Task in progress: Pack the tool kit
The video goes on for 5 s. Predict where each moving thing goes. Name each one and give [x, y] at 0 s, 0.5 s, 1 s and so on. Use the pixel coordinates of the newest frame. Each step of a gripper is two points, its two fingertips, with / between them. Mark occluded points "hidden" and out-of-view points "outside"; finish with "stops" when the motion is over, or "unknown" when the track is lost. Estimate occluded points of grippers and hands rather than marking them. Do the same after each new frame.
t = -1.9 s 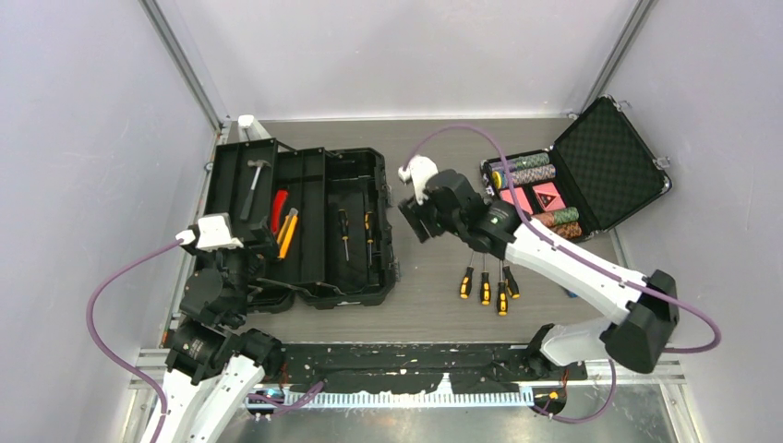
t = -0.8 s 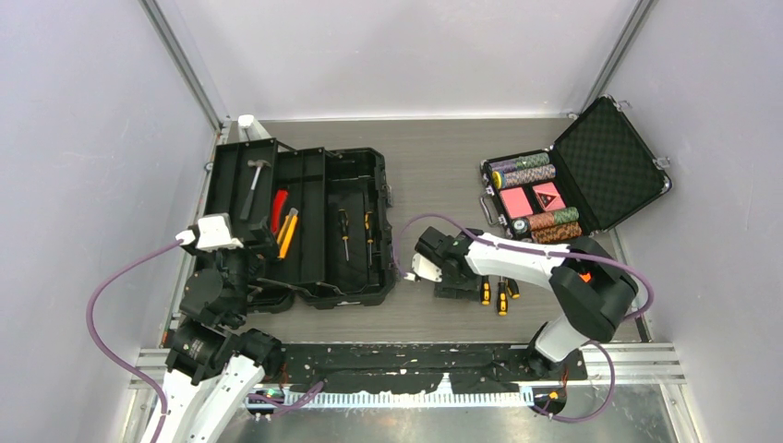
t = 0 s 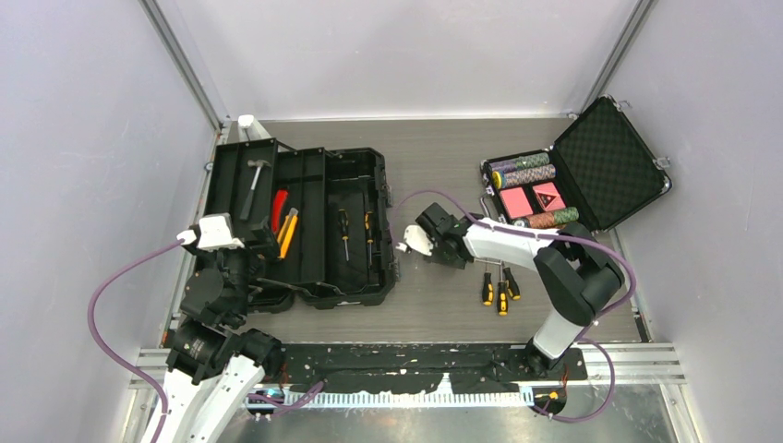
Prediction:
black and yellow screwdriver: hidden hidden [391, 181] [352, 226] [352, 236] stops
black and yellow screwdriver: [487, 280] [489, 279] [489, 279] [489, 279] [489, 279] [489, 279] [489, 279] [489, 279] [479, 276] [466, 263] [462, 250]
right gripper: [450, 264]/[462, 267] [435, 217]/[445, 216] [392, 191]/[399, 192] [351, 207]/[360, 209] [346, 212]/[365, 215] [385, 224]/[409, 224] [439, 252]/[466, 248] [469, 292]/[503, 292] [453, 285]/[481, 289] [440, 261]/[459, 273] [434, 243]/[449, 258]

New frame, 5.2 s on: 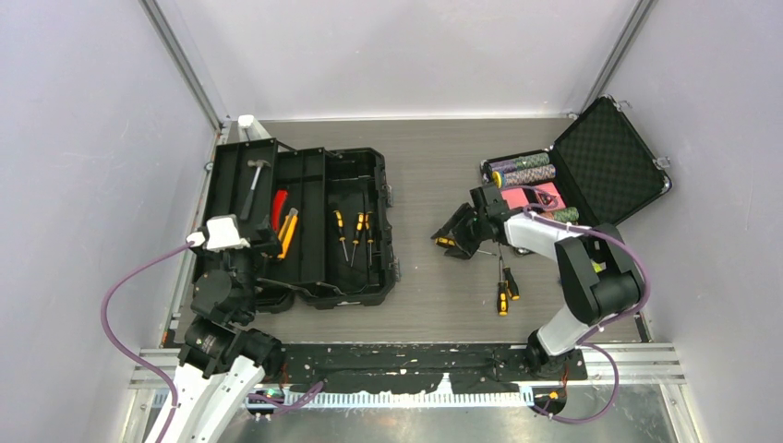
black and yellow screwdriver: [462, 246] [462, 246] [462, 246] [454, 234] [430, 202] [382, 218] [348, 235] stops
right gripper: [433, 239]/[448, 255] [439, 219]/[462, 220] [441, 241]/[458, 237] [433, 233]/[446, 232] [416, 188]/[427, 189] [376, 200]/[385, 201] [344, 215]/[357, 217] [341, 209]/[363, 213] [391, 234]/[418, 238] [448, 273]/[479, 279] [482, 296]/[511, 302]

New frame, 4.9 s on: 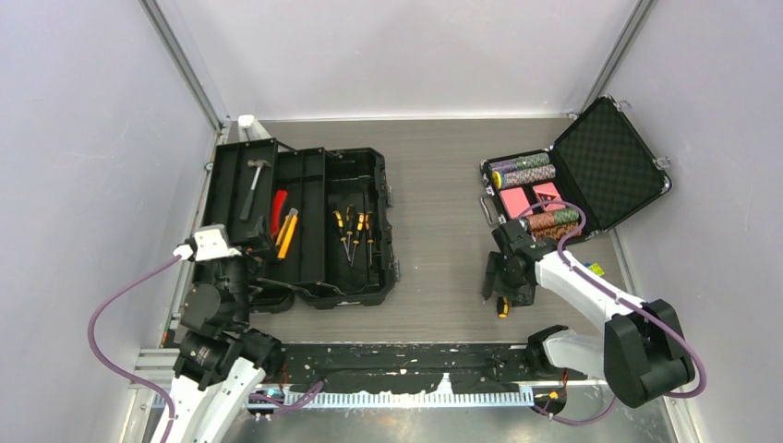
black and yellow screwdriver: [502, 289] [484, 281] [449, 233] [423, 197] hidden [418, 239] [413, 238] [398, 222] hidden [351, 250] [351, 254]
left gripper: [261, 221]/[225, 224] [263, 221]/[227, 224] [269, 221]/[233, 222] [298, 221]/[267, 230] [353, 225]/[333, 251] [388, 231]/[370, 265] [394, 240]/[386, 253] [380, 234]/[376, 240] [360, 237]/[355, 239] [357, 241]/[350, 242] [367, 241]/[344, 242]
right gripper: [485, 297]/[519, 305] [475, 292]/[492, 295] [451, 255]/[463, 254] [428, 230]/[438, 225] [421, 238]/[427, 231] [424, 246]/[424, 235] [418, 244]/[417, 234] [420, 276]/[418, 228] [454, 247]/[471, 225] [474, 242]/[500, 243] [483, 261]/[518, 271]

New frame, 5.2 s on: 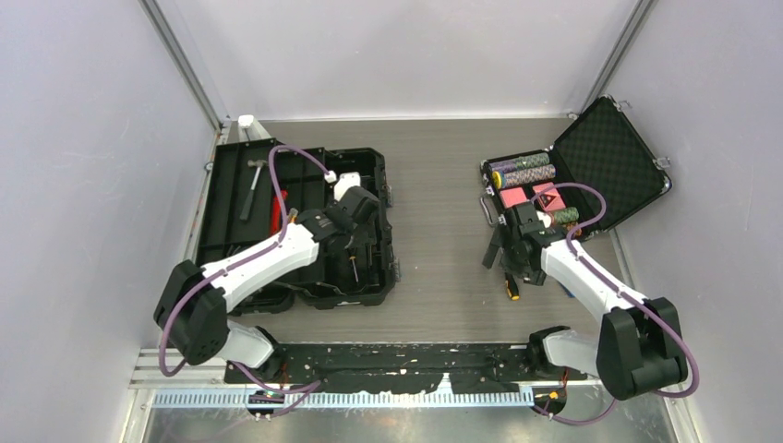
black and yellow screwdriver: [508, 274] [500, 273] [485, 264] [440, 226] [428, 242] [423, 242] [419, 240] [414, 239] [396, 241] [379, 242] [368, 244]
left gripper: [371, 241]/[341, 241] [357, 226]/[325, 228] [347, 211]/[315, 218] [357, 201]/[332, 224] [378, 235]/[354, 258] [385, 241]/[367, 258] [391, 244]/[379, 254] [394, 246]/[389, 251] [386, 245]/[380, 248] [378, 243]/[370, 245] [369, 239]/[345, 241]
right gripper: [486, 267]/[525, 280] [488, 273]/[512, 281] [482, 272]/[494, 273] [445, 241]/[455, 236] [445, 249]/[446, 237] [435, 249]/[435, 235] [424, 249]/[424, 233] [413, 247]/[416, 231] [413, 239]/[423, 227] [413, 230]/[430, 224] [403, 222]/[425, 220]

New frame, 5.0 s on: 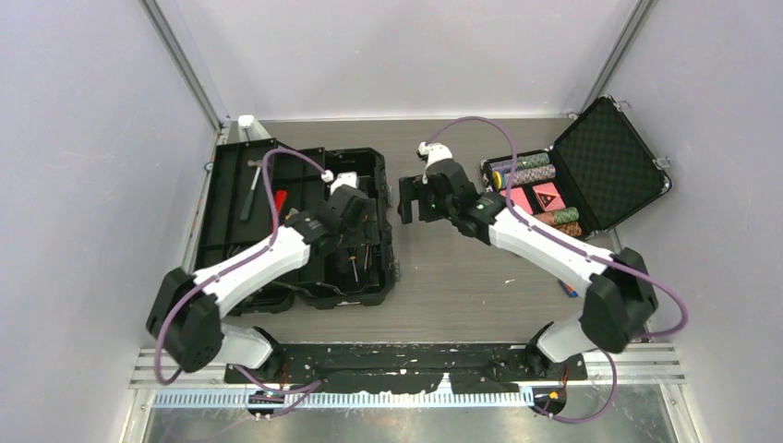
black plastic toolbox: [297, 228] [297, 228] [304, 228] [371, 228] [390, 228] [390, 228] [390, 228] [390, 231] [384, 232] [377, 231] [364, 229]
black and yellow screwdriver: hidden [358, 237] [363, 237] [425, 235] [444, 236] [444, 236] [444, 236] [442, 237] [436, 241] [431, 243] [420, 246]
black and yellow screwdriver: hidden [349, 233] [354, 232] [416, 231] [434, 231] [434, 231] [434, 231] [432, 232] [427, 237] [424, 240] hidden
black and yellow screwdriver: [351, 256] [351, 256] [356, 256] [422, 252] [440, 253] [440, 253] [440, 253] [440, 254] [435, 260] [430, 264] [418, 269]
black and yellow screwdriver: [368, 244] [369, 244] [374, 243] [438, 241] [458, 242] [458, 242] [457, 242] [455, 243] [451, 248] [446, 251] [433, 255]
left gripper: [376, 241]/[352, 242] [303, 221]/[271, 225] [253, 205]/[210, 220] [248, 193]/[217, 214] [264, 180]/[251, 202] [268, 177]/[298, 203] [284, 183]/[302, 208] [293, 190]/[299, 216] [291, 185]/[295, 213] [297, 180]/[297, 206] [309, 169]/[304, 195]
right gripper: [405, 223]/[428, 220] [383, 217]/[398, 216] [382, 220]/[396, 219] [449, 217]/[464, 216] [468, 220]/[482, 219] [469, 220]/[483, 219] [469, 220]/[483, 219] [469, 220]/[483, 219] [463, 225]/[478, 224] [458, 227]/[473, 226] [448, 232]/[461, 232]

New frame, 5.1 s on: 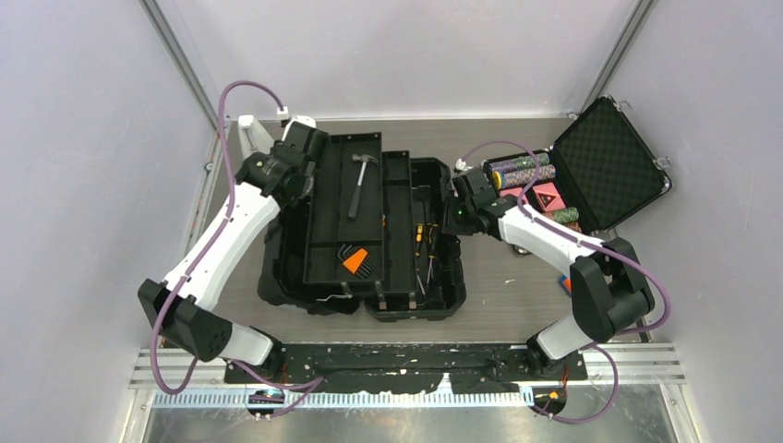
black plastic toolbox: [362, 229] [355, 220] [368, 218] [376, 221] [387, 225] [387, 224] [391, 230] [357, 231] [338, 231] stops
left gripper: [311, 168]/[305, 193] [341, 153]/[334, 178] [377, 153]/[369, 178] [388, 160]/[382, 187] [374, 161]/[369, 195] [345, 164]/[345, 203] [356, 167]/[354, 208] [346, 182]/[340, 222] [342, 178]/[330, 220] [343, 179]/[330, 225] [340, 182]/[328, 229]
right gripper: [447, 233]/[460, 233] [433, 235]/[447, 239] [429, 236]/[443, 240] [430, 237]/[443, 242] [435, 237]/[448, 243] [440, 217]/[462, 226] [454, 221]/[480, 229] [411, 241]/[431, 240] [397, 232]/[417, 239] [409, 209]/[428, 223] [405, 198]/[423, 213]

